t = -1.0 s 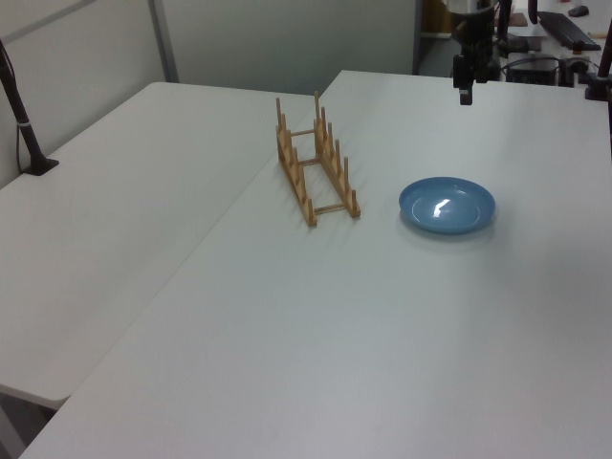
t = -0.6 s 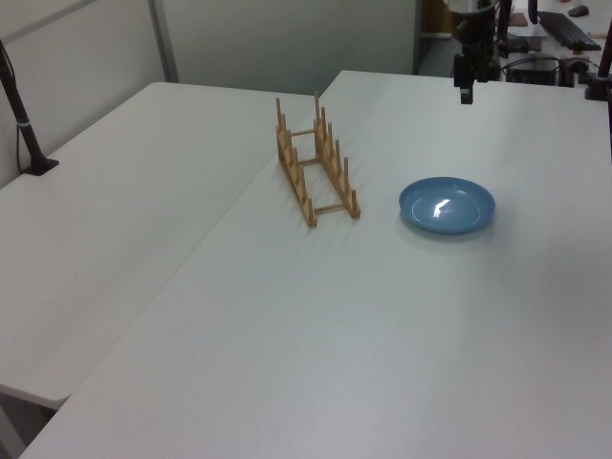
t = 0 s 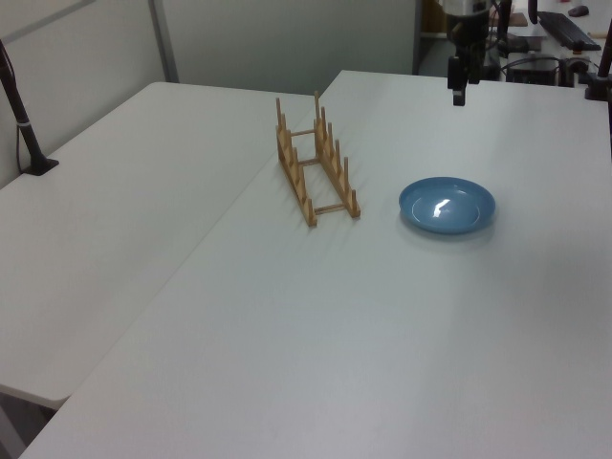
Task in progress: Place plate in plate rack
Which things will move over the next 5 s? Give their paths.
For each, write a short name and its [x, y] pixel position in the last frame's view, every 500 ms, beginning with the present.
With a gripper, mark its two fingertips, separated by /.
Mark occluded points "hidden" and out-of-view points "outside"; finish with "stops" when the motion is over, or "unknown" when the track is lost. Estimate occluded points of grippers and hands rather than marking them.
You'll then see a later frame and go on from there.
blue plate: [447, 205] [447, 205] [447, 205] [447, 203] [441, 197] [424, 155] [396, 97] [351, 96] [333, 113] [332, 139] [330, 149]
gripper: [473, 85]/[459, 105] [466, 113]/[458, 132] [461, 147]/[457, 164] [453, 179]/[452, 187] [445, 180]/[445, 182] [430, 123]/[430, 124] [406, 50]/[406, 51] [368, 52]/[368, 54] [351, 68]/[350, 70] [347, 97]/[346, 99] [345, 105]/[345, 107]

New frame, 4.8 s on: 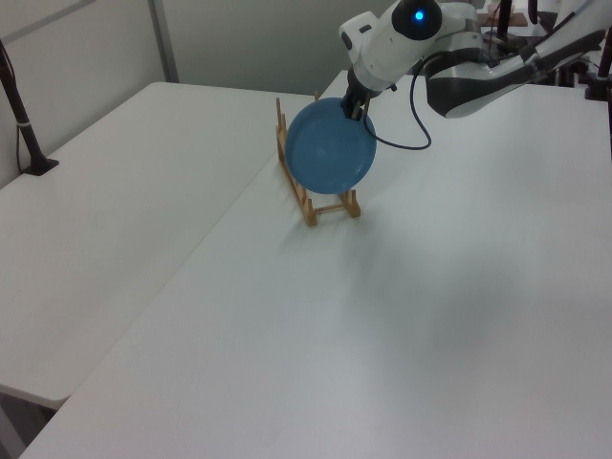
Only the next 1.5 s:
blue plate: [330, 145] [331, 155] [333, 163] [334, 164]
gripper: [346, 103]/[345, 105] [345, 112]/[345, 114] [347, 108]/[341, 129] [348, 100]/[334, 137]

